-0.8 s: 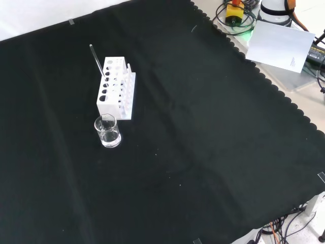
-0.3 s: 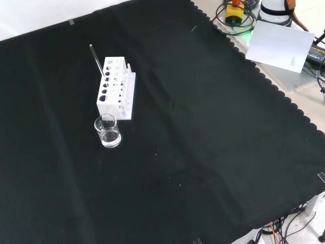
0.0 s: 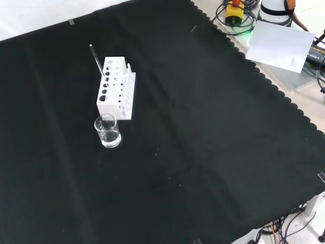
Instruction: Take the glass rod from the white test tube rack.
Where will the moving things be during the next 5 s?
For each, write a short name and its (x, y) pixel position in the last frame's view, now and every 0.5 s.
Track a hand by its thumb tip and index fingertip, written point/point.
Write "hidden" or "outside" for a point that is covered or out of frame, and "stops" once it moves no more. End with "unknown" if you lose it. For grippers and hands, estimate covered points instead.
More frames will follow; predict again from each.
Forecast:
white and black robot hand: outside outside outside outside outside (75, 9)/(102, 13) (67, 30)/(92, 33) (71, 38)/(95, 39) (77, 44)/(100, 45) (82, 49)/(101, 50) (86, 50)/(102, 51)

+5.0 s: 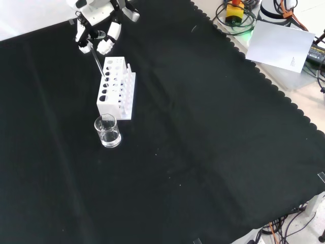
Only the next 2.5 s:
glass rod: (100, 66) (101, 66) (101, 66) (102, 66) (102, 64) (104, 52)
white and black robot hand: (86, 50)/(102, 51) (90, 52)/(103, 53) (92, 52)/(103, 52) (93, 51)/(103, 51) (95, 47)/(103, 48) (97, 32)/(106, 33)

